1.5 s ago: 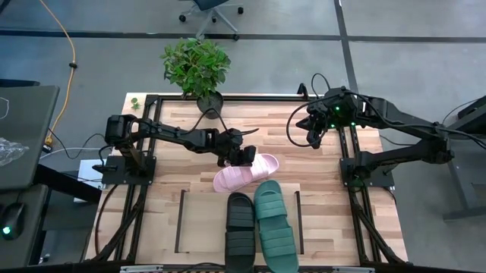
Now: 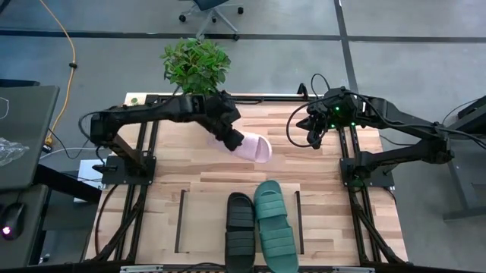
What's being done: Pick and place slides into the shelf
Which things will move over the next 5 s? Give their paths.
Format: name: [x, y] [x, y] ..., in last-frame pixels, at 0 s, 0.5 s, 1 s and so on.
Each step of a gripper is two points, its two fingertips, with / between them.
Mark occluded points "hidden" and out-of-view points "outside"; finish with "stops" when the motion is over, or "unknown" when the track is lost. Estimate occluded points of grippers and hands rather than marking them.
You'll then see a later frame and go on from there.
pink slide sandal: [240, 145] [220, 136] [211, 135] [214, 150] [208, 173] [203, 191] [202, 206] [200, 217] [202, 220] [204, 225] [203, 229]
robot's left gripper: [240, 144]/[240, 144] [225, 134]/[225, 134] [208, 134]/[208, 134] [208, 147]/[208, 147] [201, 174]/[201, 174] [195, 189]/[195, 189] [192, 207]/[192, 207] [190, 215]/[190, 215] [190, 221]/[190, 221] [195, 227]/[195, 227] [195, 232]/[195, 232]

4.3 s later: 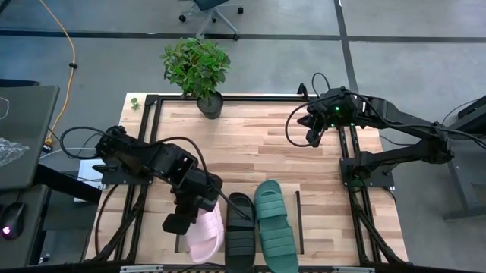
robot's left gripper: [194, 223]/[194, 223] [195, 231]/[195, 231] [190, 231]/[190, 231] [189, 232]/[189, 232] [191, 232]/[191, 232] [192, 234]/[192, 234] [193, 231]/[191, 235] [195, 228]/[193, 231] [200, 216]/[198, 219] [208, 191]/[207, 195] [232, 156]/[231, 160]

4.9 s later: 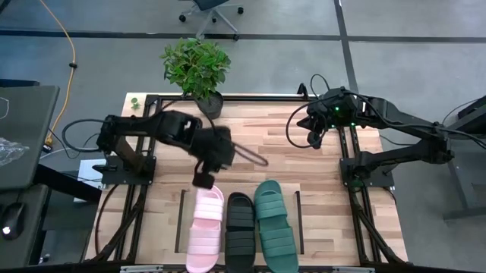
robot's left gripper: [227, 165]/[225, 169] [244, 123]/[244, 127] [243, 93]/[244, 98] [218, 68]/[220, 73] [196, 64]/[198, 70] [168, 61]/[170, 66] [166, 86]/[169, 90] [161, 103]/[163, 107] [168, 123]/[169, 127] [172, 131]/[173, 135] [177, 135]/[177, 139]
robot's right gripper: [297, 124]/[297, 124] [297, 124]/[297, 124] [295, 121]/[295, 121] [294, 119]/[294, 119] [290, 112]/[290, 112] [292, 97]/[292, 97] [331, 78]/[331, 78] [358, 73]/[358, 73] stops

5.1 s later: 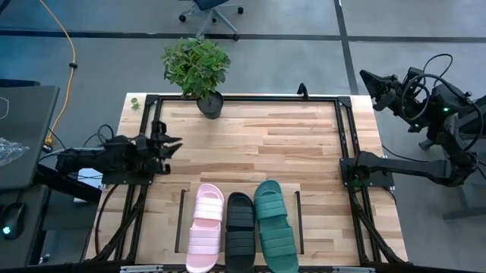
robot's left gripper: [181, 139]/[182, 143] [191, 152]/[191, 153] [192, 157]/[192, 157] stops
robot's right gripper: [357, 71]/[357, 71] [357, 71]/[357, 71] [357, 71]/[357, 71] [375, 75]/[375, 75] [394, 87]/[394, 87] [371, 105]/[371, 105] [355, 110]/[355, 110] [343, 115]/[343, 115] [321, 119]/[321, 119] [308, 127]/[308, 127] [305, 133]/[305, 133]

